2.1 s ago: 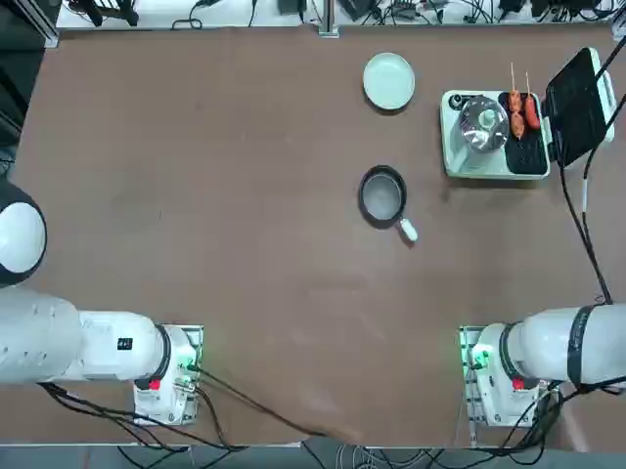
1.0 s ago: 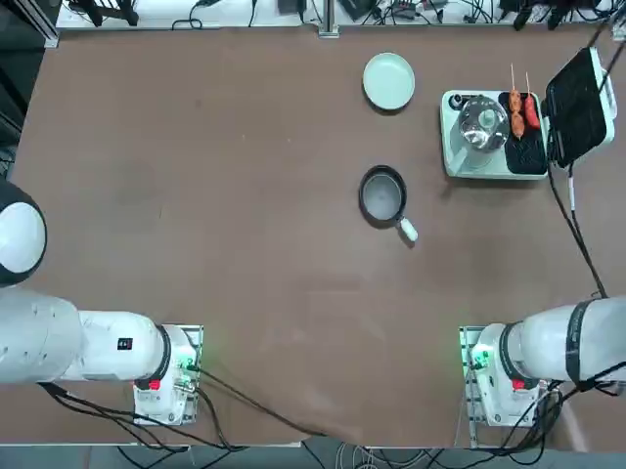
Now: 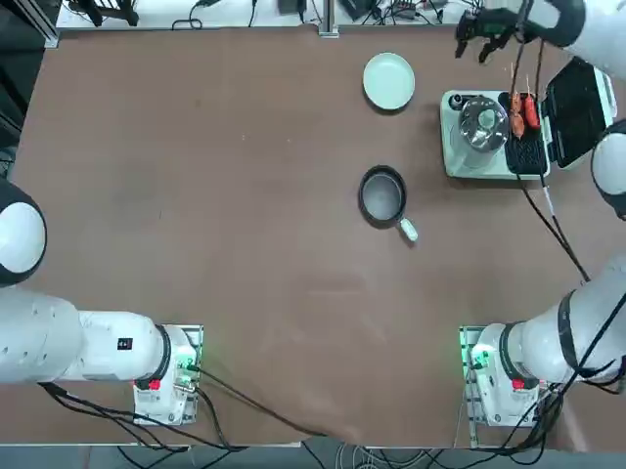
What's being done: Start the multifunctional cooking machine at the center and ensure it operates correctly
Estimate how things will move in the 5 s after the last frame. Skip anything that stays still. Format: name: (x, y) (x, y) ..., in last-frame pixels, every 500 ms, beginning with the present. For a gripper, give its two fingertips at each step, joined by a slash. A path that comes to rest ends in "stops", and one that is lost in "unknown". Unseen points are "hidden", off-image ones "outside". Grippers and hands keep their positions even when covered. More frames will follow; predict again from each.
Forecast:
right gripper: (457, 57)/(481, 62) (451, 73)/(471, 80) (450, 87)/(466, 93) (449, 95)/(462, 102) (450, 98)/(461, 103) stops

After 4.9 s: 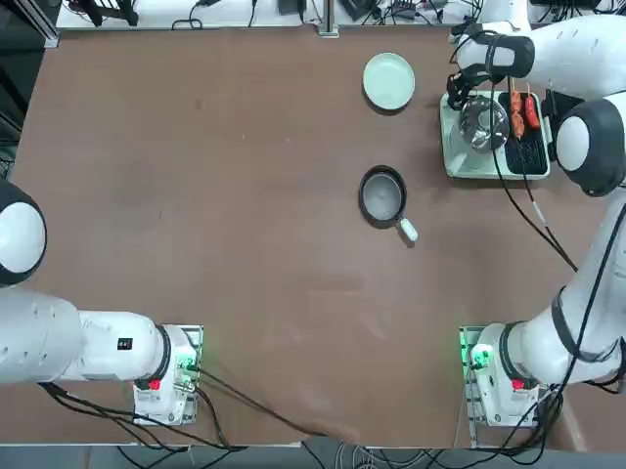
right gripper: (451, 103)/(459, 103) (451, 104)/(459, 102) (452, 105)/(458, 102) (452, 106)/(458, 101) (452, 106)/(457, 101) (451, 112)/(457, 102) (457, 92)/(462, 82) (475, 61)/(480, 50) (488, 40)/(513, 35) (493, 30)/(522, 34) (504, 27)/(537, 30)

